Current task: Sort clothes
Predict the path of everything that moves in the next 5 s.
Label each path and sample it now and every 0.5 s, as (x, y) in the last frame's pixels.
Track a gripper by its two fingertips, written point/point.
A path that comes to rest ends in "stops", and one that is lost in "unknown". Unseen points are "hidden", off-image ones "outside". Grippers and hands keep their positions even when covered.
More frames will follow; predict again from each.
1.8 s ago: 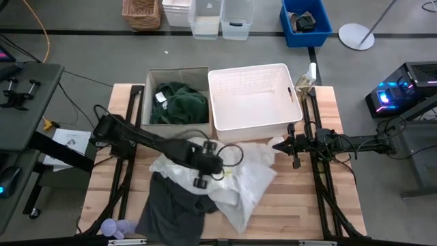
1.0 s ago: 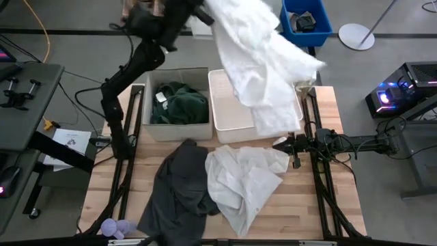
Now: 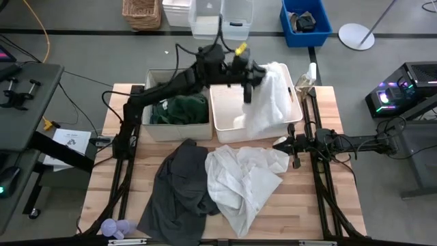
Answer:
white towel: (265, 102) (254, 108) (250, 111) (250, 111) (250, 111) (250, 111) (250, 111) hidden hidden hidden hidden
white shirt: (240, 185) (240, 185) (240, 185) (240, 185) (245, 148) (251, 101) (249, 86) (249, 97) (248, 100) stops
left gripper: (270, 74)/(270, 70) (254, 94)/(261, 80) (240, 170)/(251, 151) (237, 179)/(243, 163) (234, 131)/(237, 121) (231, 74)/(231, 69) (246, 67)/(245, 63) (254, 93)/(252, 88) (255, 136)/(256, 123) (259, 162)/(262, 145) (261, 159)/(262, 153)

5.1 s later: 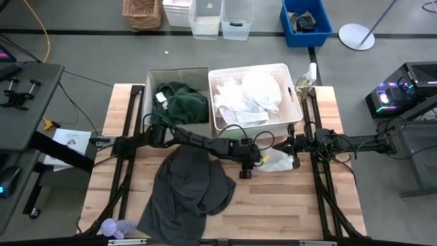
small white cloth: (269, 158) (263, 163) (252, 110) (249, 91) stops
dark gray shirt: (184, 195) (184, 195) (184, 195) (184, 195) (184, 195) (184, 195) (207, 174) (228, 134) (196, 111) (183, 103) (183, 106)
left gripper: (261, 158)/(262, 154) (257, 141)/(258, 138) (249, 95)/(249, 91) (242, 100)/(243, 87) (211, 166)/(220, 148) (194, 208)/(203, 197) (210, 175)/(212, 171) (219, 133)/(220, 129) (197, 120)/(197, 116) (187, 115)/(186, 105) (180, 114)/(178, 95)

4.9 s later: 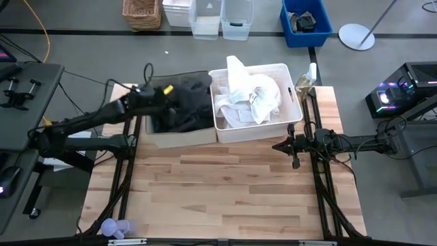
left gripper: (182, 110)/(178, 91) (172, 128)/(175, 109) (154, 135)/(158, 121) (154, 135)/(157, 121) (157, 149)/(161, 134) (166, 152)/(168, 138) (171, 153)/(171, 139) stops

